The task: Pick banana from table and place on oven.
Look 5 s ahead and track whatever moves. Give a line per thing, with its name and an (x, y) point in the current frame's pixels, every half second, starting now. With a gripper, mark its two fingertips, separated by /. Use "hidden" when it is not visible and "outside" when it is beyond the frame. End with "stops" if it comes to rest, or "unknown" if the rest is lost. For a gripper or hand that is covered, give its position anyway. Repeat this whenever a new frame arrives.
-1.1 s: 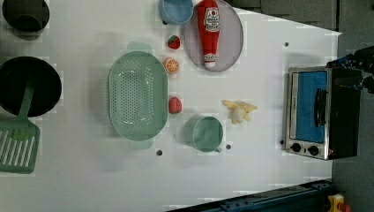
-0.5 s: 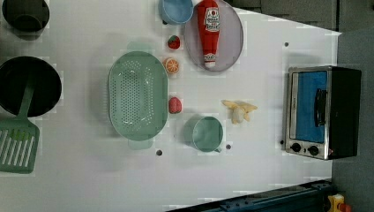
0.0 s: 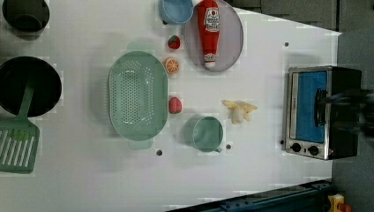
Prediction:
peeled toy banana: (239, 111) (239, 111) (239, 111) (240, 111) (244, 108) (266, 107) (320, 107) (333, 113) (347, 120) (356, 123) (355, 122)
black robot gripper: (319, 101)/(332, 125) (276, 101)/(290, 121) (242, 102)/(256, 119) (236, 107)/(247, 120) (238, 107)/(247, 115) (260, 106)/(270, 115) (311, 107)/(325, 116) (323, 113)/(337, 119) (334, 119)/(349, 122) (341, 123)/(356, 124) outside

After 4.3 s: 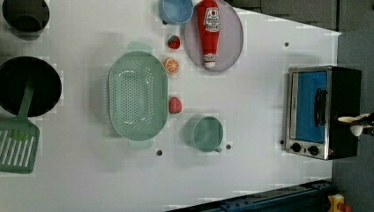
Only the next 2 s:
black robot gripper: (341, 123)/(356, 124) outside outside outside (329, 96)/(348, 120)

